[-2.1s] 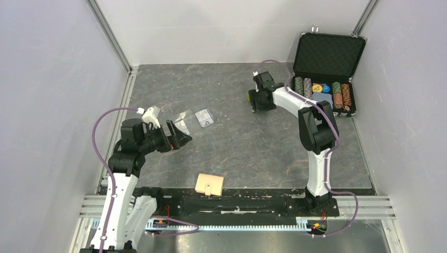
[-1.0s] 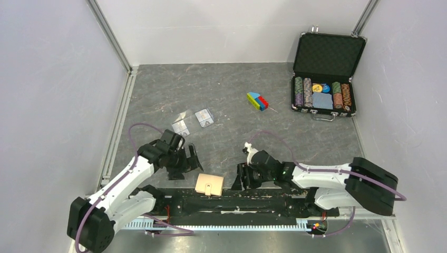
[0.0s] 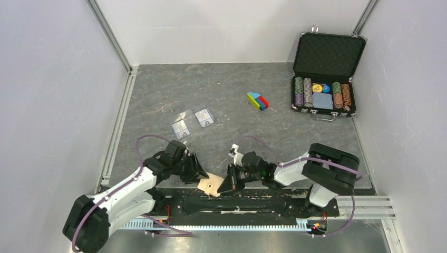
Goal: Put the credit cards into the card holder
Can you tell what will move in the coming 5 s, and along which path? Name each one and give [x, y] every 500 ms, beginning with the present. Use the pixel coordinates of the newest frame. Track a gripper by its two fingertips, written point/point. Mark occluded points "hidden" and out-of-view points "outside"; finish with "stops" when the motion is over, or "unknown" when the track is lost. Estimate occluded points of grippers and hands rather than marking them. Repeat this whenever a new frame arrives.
tan card holder: [212, 185] [218, 168] [227, 156] [227, 156] [226, 155] [226, 155] [228, 157] [228, 165] [227, 172] [228, 175] [235, 168]
robot's left gripper: [202, 180]/[208, 177] [210, 166]/[218, 161] [219, 162]/[223, 157] [220, 160]/[222, 155] [220, 159]/[223, 152] [220, 154]/[221, 152] [222, 151]/[222, 151] [226, 161]/[226, 161] [225, 165]/[225, 165] [223, 167]/[228, 168] [214, 169]/[227, 170]
robot's right gripper: [218, 190]/[218, 190] [226, 169]/[226, 169] [231, 166]/[231, 166] [232, 166]/[232, 166] [231, 165]/[231, 165] [231, 166]/[231, 166] [236, 168]/[248, 165] [235, 177]/[243, 169] [233, 176]/[239, 169] [232, 173]/[232, 173] [240, 168]/[240, 168]

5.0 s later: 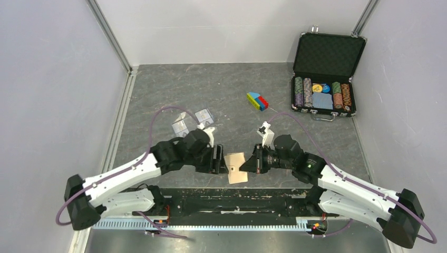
tan card holder: [236, 168] [238, 168] [239, 167] [239, 171] [240, 172] [240, 172] [237, 171] [238, 148] [236, 163] [234, 168] [235, 164]
robot's left gripper: [215, 170]/[228, 171] [230, 170]/[237, 172] [234, 168]/[235, 169] [218, 161]/[221, 161] [226, 166]/[235, 166] [229, 172]/[229, 172] [228, 168]/[228, 168] [233, 149]/[233, 149] [235, 160]/[235, 160] [235, 157]/[235, 157] [228, 143]/[240, 157]
robot's right gripper: [240, 168]/[240, 168] [242, 169]/[242, 169] [242, 168]/[242, 168] [243, 171]/[243, 171] [244, 172]/[244, 172] [244, 172]/[244, 172] [241, 170]/[250, 168] [241, 152]/[254, 139] [236, 159]/[244, 140] [236, 170]/[238, 158] [238, 158]/[238, 158]

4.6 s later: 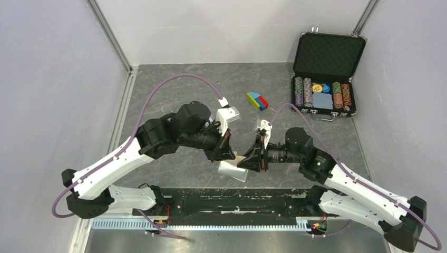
tan card holder: [233, 168] [236, 163] [238, 162] [238, 163] [237, 164] [237, 168] [236, 169] [235, 170] [233, 171] [230, 173] [226, 176]
robot's left gripper: [235, 156]/[235, 156] [220, 141]/[234, 152] [221, 163]/[231, 163] [227, 162]/[235, 163] [227, 161]/[234, 162] [231, 155]/[238, 157] [234, 158]/[236, 158] [224, 159]/[232, 163] [222, 161]/[233, 167] [227, 163]/[231, 166] [228, 165]/[228, 165]
robot's right gripper: [237, 164]/[237, 162] [240, 156]/[240, 156] [243, 158]/[243, 158] [242, 157]/[242, 157] [242, 158]/[242, 158] [240, 163]/[240, 163] [237, 162]/[237, 162] [236, 162]/[236, 162] [235, 165]/[235, 165] stops

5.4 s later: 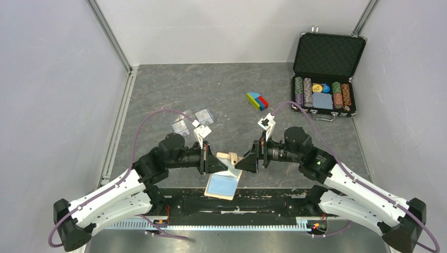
tan card holder: [224, 176] [227, 178] [228, 169] [228, 166] [228, 171] [231, 172] [242, 166] [248, 167] stops
robot's left gripper: [227, 167]/[227, 167] [231, 170]/[232, 171] [226, 173]/[231, 178] [228, 173]/[228, 173] [225, 183]/[225, 183] [219, 179]/[229, 182] [210, 162]/[225, 164] [209, 166]/[224, 167] [210, 166]/[225, 167] [208, 164]/[225, 164] [201, 137]/[219, 135]
robot's right gripper: [235, 165]/[243, 156] [235, 170]/[236, 167] [240, 159]/[240, 159] [237, 163]/[245, 156] [236, 165]/[241, 159] [237, 166]/[237, 166] [250, 160]/[250, 160] [259, 167]/[262, 168] [263, 157]/[277, 159] [258, 163]/[266, 162] [253, 166]/[262, 164]

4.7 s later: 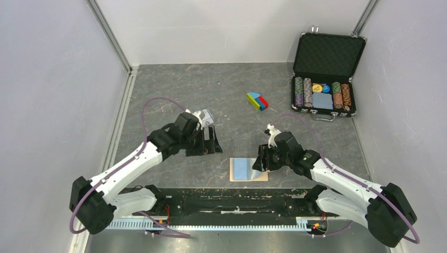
silver credit card: [204, 117] [204, 117] [207, 120] [202, 131] [206, 144] [207, 147] [206, 147] [206, 150] [209, 154] [208, 158] [204, 159]
silver credit card: hidden [181, 129] [184, 131] [185, 150] [186, 165] [186, 168] [186, 168] [186, 167] [187, 167] [184, 164] [182, 155]
robot's left gripper: [204, 153]/[221, 150] [199, 119]/[216, 120] [203, 122]/[210, 124] [207, 133]/[207, 133] [206, 147]/[208, 148] [198, 141]/[212, 147] [192, 153]/[208, 155] [190, 158]/[205, 159] [187, 160]/[204, 159] [188, 160]/[197, 160] [196, 149]/[208, 149]
robot's right gripper: [253, 167]/[261, 165] [254, 165]/[263, 163] [255, 164]/[265, 162] [253, 162]/[264, 159] [248, 159]/[260, 156] [228, 145]/[240, 140] [206, 142]/[216, 136] [211, 141]/[211, 141] [215, 155]/[221, 153] [212, 159]/[219, 157] [208, 163]/[215, 162]

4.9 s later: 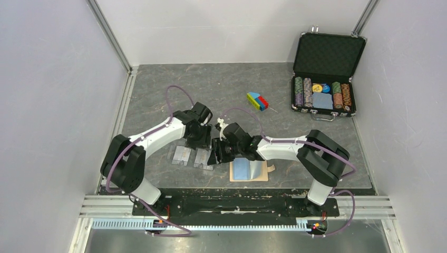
silver credit card: [204, 159] [204, 159] [207, 160] [210, 161] [212, 161] [213, 160] [215, 159] [217, 159] [218, 159] [219, 152] [224, 148]
silver credit card: [182, 155] [182, 155] [180, 156] [182, 157] [184, 158] [186, 157] [188, 157] [190, 156] [191, 155] [191, 155] hidden
robot's left gripper: [196, 148]/[208, 149] [192, 152]/[204, 152] [202, 163]/[207, 163] [202, 164]/[210, 164] [207, 165]/[207, 165] [209, 162]/[209, 162] [210, 163]/[210, 163] [216, 159]/[216, 159] [219, 161]/[219, 161] [216, 151]/[216, 151] [225, 161]/[225, 161]
robot's right gripper: [208, 163]/[215, 161] [211, 163]/[216, 162] [210, 162]/[213, 162] [211, 163]/[213, 163] [212, 162]/[215, 162] [215, 159]/[225, 155] [220, 161]/[226, 159] [221, 161]/[226, 159] [222, 160]/[227, 158] [225, 146]/[237, 143] [234, 146]/[241, 144]

